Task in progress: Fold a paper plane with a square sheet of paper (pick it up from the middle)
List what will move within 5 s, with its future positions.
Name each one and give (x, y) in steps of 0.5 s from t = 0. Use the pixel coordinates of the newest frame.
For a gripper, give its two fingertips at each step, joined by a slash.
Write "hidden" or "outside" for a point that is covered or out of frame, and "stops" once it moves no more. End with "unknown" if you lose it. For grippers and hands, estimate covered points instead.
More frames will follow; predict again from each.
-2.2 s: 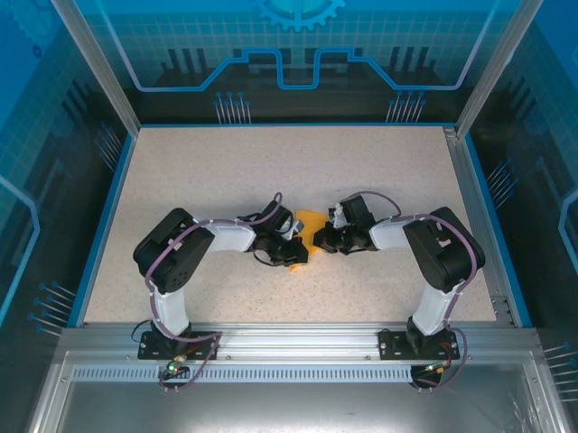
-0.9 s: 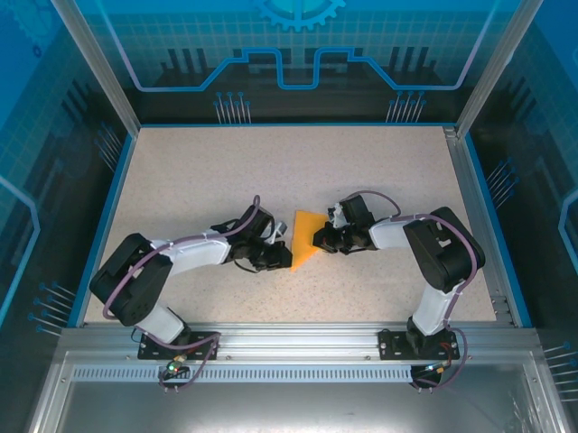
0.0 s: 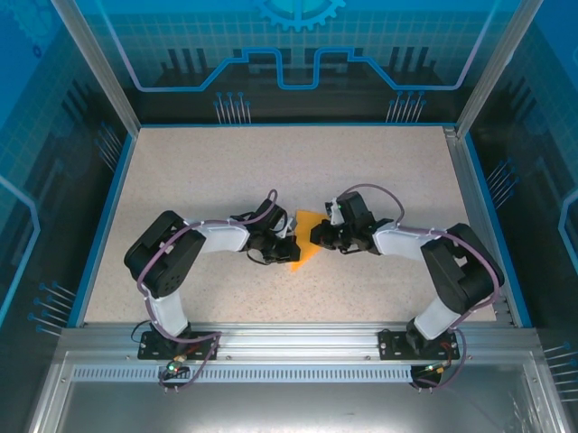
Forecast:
robot's left gripper: (298, 260)/(298, 260) (298, 260)/(298, 260) (298, 260)/(298, 260) (298, 260)/(298, 260) (298, 260)/(298, 260) (297, 261)/(297, 261) (297, 261)/(297, 261) (291, 263)/(295, 263) (304, 251)/(308, 250) (297, 270)/(299, 269) (292, 257)/(295, 256)
robot's right gripper: (310, 239)/(311, 239) (306, 250)/(307, 250) (328, 236)/(329, 236) (313, 235)/(314, 236) (319, 241)/(320, 241) (318, 235)/(320, 236) (307, 243)/(308, 244) stops

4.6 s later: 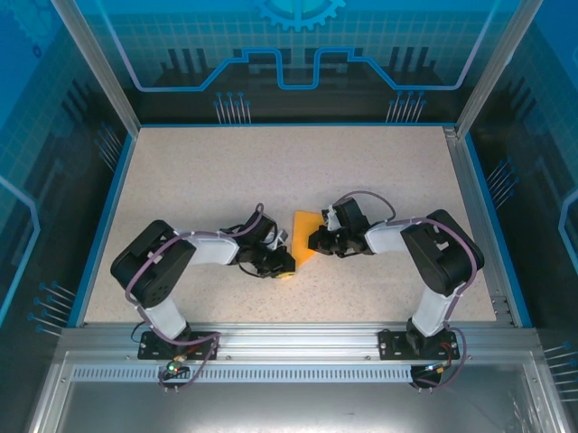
robot's left gripper: (293, 273)/(295, 272) (299, 245)/(301, 244) (298, 252)/(300, 252) (297, 248)/(302, 248) (297, 246)/(301, 246) (292, 246)/(303, 246) (297, 257)/(312, 261) (294, 256)/(310, 261) (293, 256)/(306, 260) stops
robot's right gripper: (309, 246)/(309, 246) (309, 245)/(310, 245) (321, 233)/(327, 235) (324, 239)/(332, 244) (319, 235)/(327, 240) (315, 230)/(322, 235) (310, 228)/(317, 232) stops

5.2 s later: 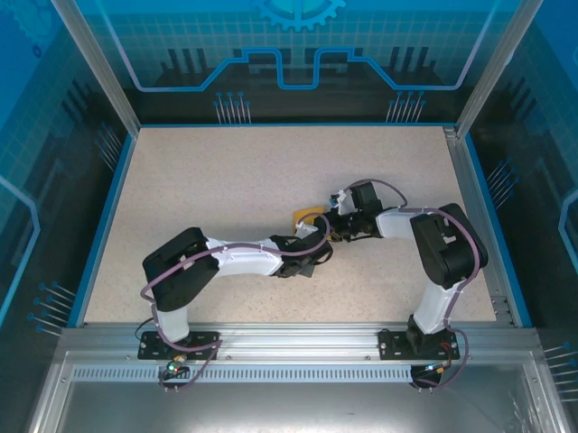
robot's right gripper: (311, 230)/(315, 233) (310, 229)/(315, 232) (315, 226)/(322, 231) (331, 224)/(338, 229) (318, 235)/(321, 236) (308, 234)/(309, 235) (308, 231)/(310, 232) (304, 234)/(305, 234) (303, 234)/(305, 235) (303, 233)/(305, 234) (294, 231)/(296, 232)

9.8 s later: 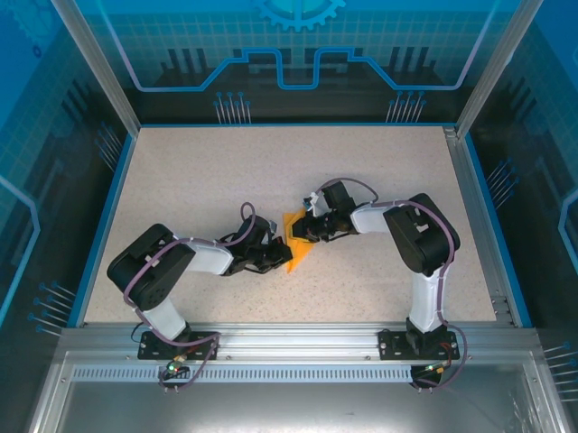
robot's left gripper: (291, 257)/(291, 257) (291, 257)/(291, 257) (289, 258)/(291, 257) (285, 262)/(288, 260) (286, 261)/(286, 261) (287, 261)/(287, 261) (287, 261)/(287, 261) (283, 264)/(286, 263) stops

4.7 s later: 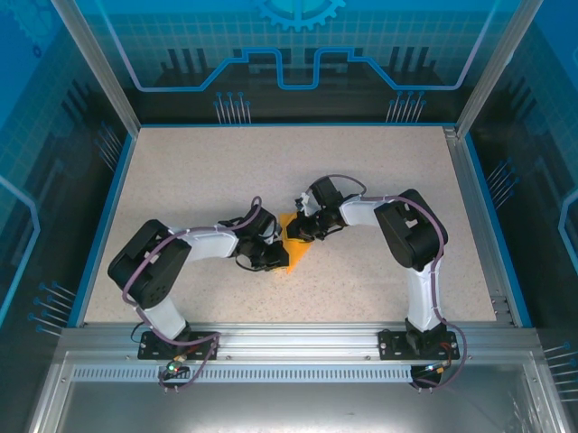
robot's left gripper: (285, 268)/(287, 267) (283, 271)/(287, 270) (290, 251)/(293, 250) (295, 257)/(297, 256) (293, 262)/(295, 262) (291, 274)/(293, 273) (288, 252)/(290, 251) (292, 251)/(293, 251) (289, 254)/(289, 254) stops

